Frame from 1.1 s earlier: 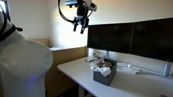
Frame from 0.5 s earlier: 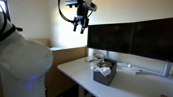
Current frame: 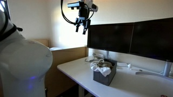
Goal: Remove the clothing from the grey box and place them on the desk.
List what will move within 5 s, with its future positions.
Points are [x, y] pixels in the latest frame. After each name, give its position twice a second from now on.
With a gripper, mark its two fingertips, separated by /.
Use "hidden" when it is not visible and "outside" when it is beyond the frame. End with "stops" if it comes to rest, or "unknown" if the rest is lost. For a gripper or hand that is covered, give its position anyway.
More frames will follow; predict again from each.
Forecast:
white garment: [102, 70] [102, 70] [102, 70] [102, 70] [102, 70] [102, 70] [102, 70] [102, 71] [104, 72] [105, 72] [105, 66]
brown garment: [105, 65] [105, 65] [105, 65] [105, 65] [105, 65] [105, 65] [105, 66] [105, 68] [106, 69] [108, 69] [108, 61]
gripper: [84, 34]/[77, 32] [94, 39]/[87, 36] [106, 44]/[99, 41] [112, 49]/[104, 47] [113, 51]/[105, 49] [111, 57]/[103, 55] [111, 68]/[102, 66] [107, 74]/[101, 73] [107, 76]/[105, 75] [108, 75]/[106, 74] [108, 65]/[106, 64]

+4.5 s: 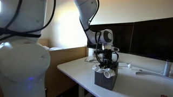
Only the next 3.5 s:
white garment: [105, 72] [105, 66] [105, 57] [106, 47] [100, 42] [86, 41] [78, 44] [75, 68]
brown garment: [108, 69] [108, 61] [109, 51] [108, 39] [102, 34] [89, 34] [83, 36] [80, 59]
gripper: [108, 74]/[106, 74] [108, 64]/[106, 63] [108, 50]/[106, 49] [110, 34]/[108, 34] [103, 30]/[101, 30] [86, 29]/[85, 29] [80, 33]/[79, 33] [81, 34]/[78, 35]

